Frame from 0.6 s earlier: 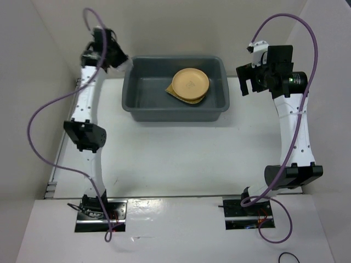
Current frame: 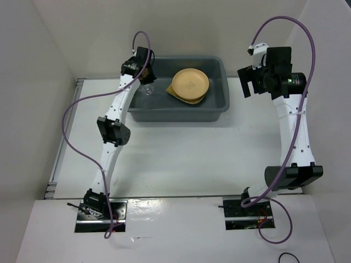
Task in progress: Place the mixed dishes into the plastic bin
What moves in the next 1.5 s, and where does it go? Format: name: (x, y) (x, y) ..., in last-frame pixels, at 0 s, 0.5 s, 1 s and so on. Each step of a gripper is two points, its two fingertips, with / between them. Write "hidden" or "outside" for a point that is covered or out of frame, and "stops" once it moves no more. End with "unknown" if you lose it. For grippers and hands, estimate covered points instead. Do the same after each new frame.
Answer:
robot's left gripper: (151, 82)/(151, 82) (147, 88)/(148, 88) (136, 70)/(151, 64) (94, 89)/(114, 79)
robot's right gripper: (245, 90)/(267, 82) (246, 91)/(267, 84) (252, 97)/(273, 90) (257, 121)/(282, 117)

